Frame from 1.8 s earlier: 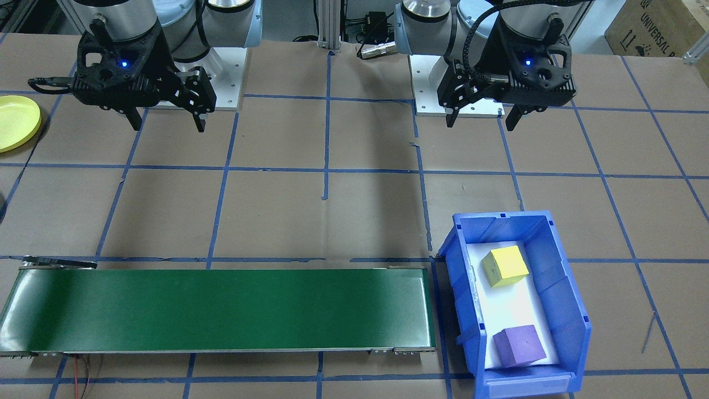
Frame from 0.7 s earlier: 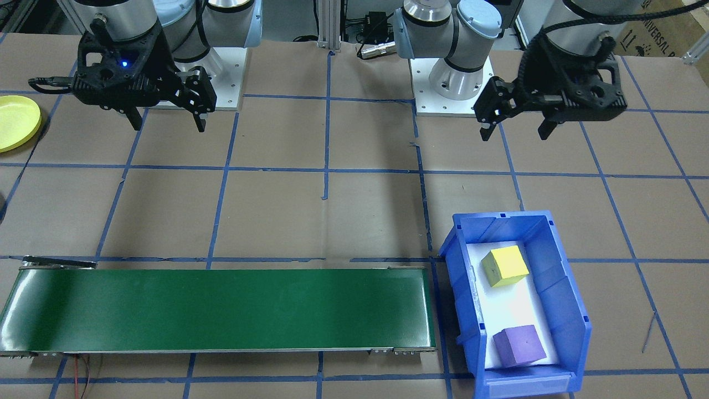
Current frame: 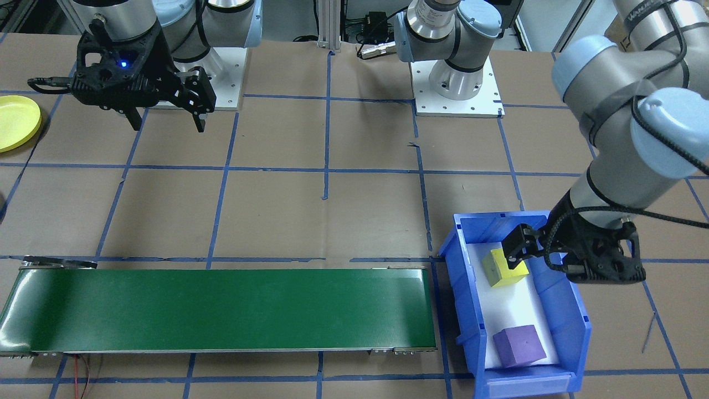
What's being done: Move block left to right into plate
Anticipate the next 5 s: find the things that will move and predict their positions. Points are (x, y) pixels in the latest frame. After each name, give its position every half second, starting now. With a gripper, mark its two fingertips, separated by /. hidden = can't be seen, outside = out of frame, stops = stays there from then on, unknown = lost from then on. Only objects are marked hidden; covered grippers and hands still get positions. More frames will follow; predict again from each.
purple block: (518, 345) (518, 345) (518, 345) (518, 345) (522, 323) (525, 301) (500, 289) (436, 292) (383, 295) (368, 294) (352, 293)
robot's left gripper: (564, 266)/(512, 266) (558, 321)/(509, 319) (549, 348)/(503, 347) (528, 356)/(499, 356) (525, 360)/(508, 360) (539, 328)/(519, 328) (486, 289)/(466, 289) (408, 297)/(388, 294) (408, 305)/(363, 298) (409, 303)/(361, 297) (397, 286)/(346, 281)

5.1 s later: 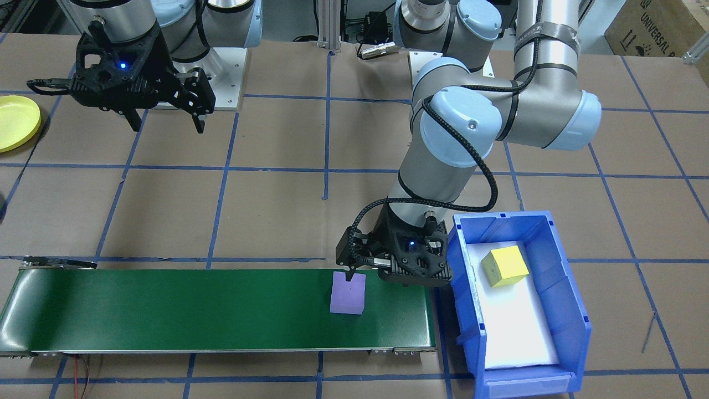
purple block: (348, 293) (330, 293) (312, 293) (294, 293) (276, 293) (257, 294) (239, 294) (220, 294) (203, 294) (185, 294) (166, 294)
yellow block: (504, 266) (504, 266) (504, 266) (504, 266) (504, 266) (508, 269) (521, 278) (509, 283) (442, 278) (402, 288) (381, 299)
robot's left gripper: (403, 283)/(351, 278) (485, 276)/(432, 272) (543, 261)/(495, 264) (541, 261)/(497, 266) (527, 270)/(487, 274) (510, 280)/(489, 282) (525, 290)/(501, 292) (534, 305)/(506, 305) (452, 300)/(423, 298) (419, 308)/(373, 303) (412, 307)/(365, 302)
robot's right gripper: (200, 129)/(141, 128) (200, 129)/(141, 127) (199, 129)/(141, 128) (179, 133)/(120, 131) (123, 148)/(63, 144) (89, 213)/(35, 214) (85, 254)/(44, 264) (88, 294)/(51, 306) (88, 303)/(53, 313) (88, 300)/(57, 305) (88, 290)/(59, 289)

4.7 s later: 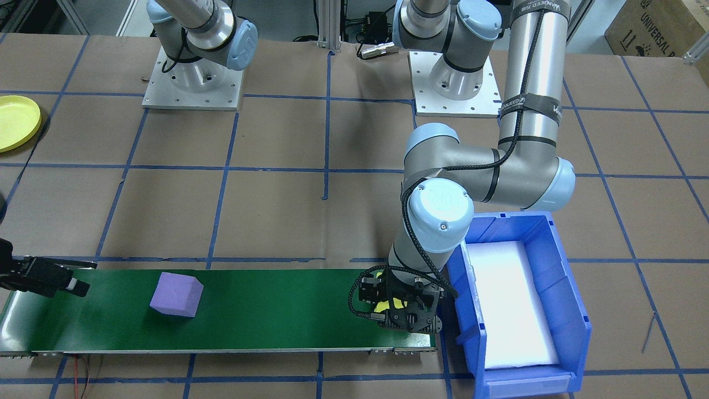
purple block: (176, 294) (157, 295) (139, 295) (121, 295) (104, 295) (88, 295) (72, 295) hidden hidden hidden hidden
yellow block: (391, 296) (373, 301) (355, 303) (336, 303) (318, 303) (301, 303) (283, 303) (265, 303) (248, 303) (231, 303) (213, 303)
robot's left gripper: (416, 310)/(369, 305) (402, 298)/(352, 292) (411, 217)/(354, 209) (468, 125)/(414, 120) (486, 118)/(432, 114) (520, 134)/(465, 133) stops
robot's right gripper: (88, 293)/(58, 294) (89, 289)/(59, 288) (89, 291)/(59, 291) (90, 292)/(60, 291) (91, 292)/(61, 291) (89, 297)/(58, 295) (87, 299)/(55, 297) (82, 299)/(69, 298) (54, 288)/(39, 288) outside outside

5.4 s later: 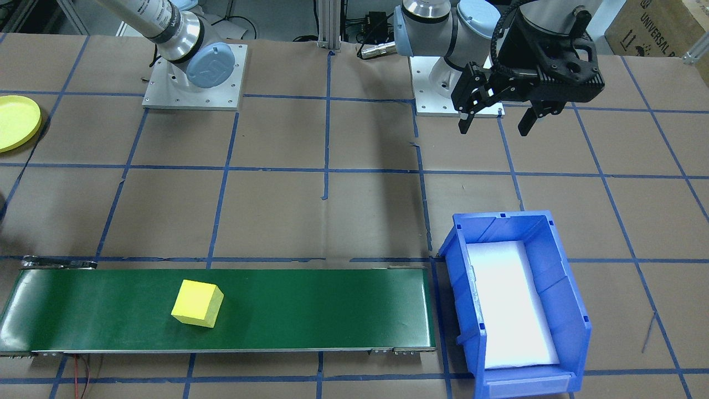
yellow block: (197, 303) (179, 303) (160, 303) (141, 303) (123, 304) (105, 304) (88, 303) (71, 303) (58, 303) hidden hidden
robot's right gripper: outside outside (12, 244)/outside (48, 299)/(18, 293) (65, 308)/(39, 301) (74, 310)/(48, 302) (80, 313)/(54, 305) (84, 315)/(57, 307) (73, 305)/(60, 301) (32, 267)/(16, 265) outside

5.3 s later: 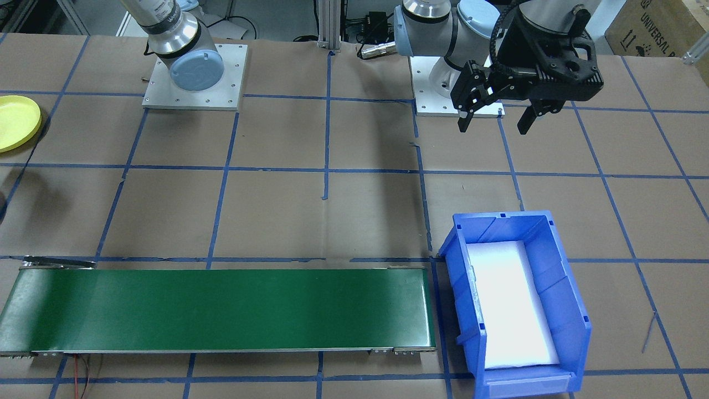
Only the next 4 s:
robot's right gripper: outside (4, 125)/outside (13, 121)/outside (9, 122)/outside (25, 163)/outside (116, 176)/(66, 172) (207, 125)/(149, 129) (221, 125)/(164, 129) (215, 131)/(157, 135)

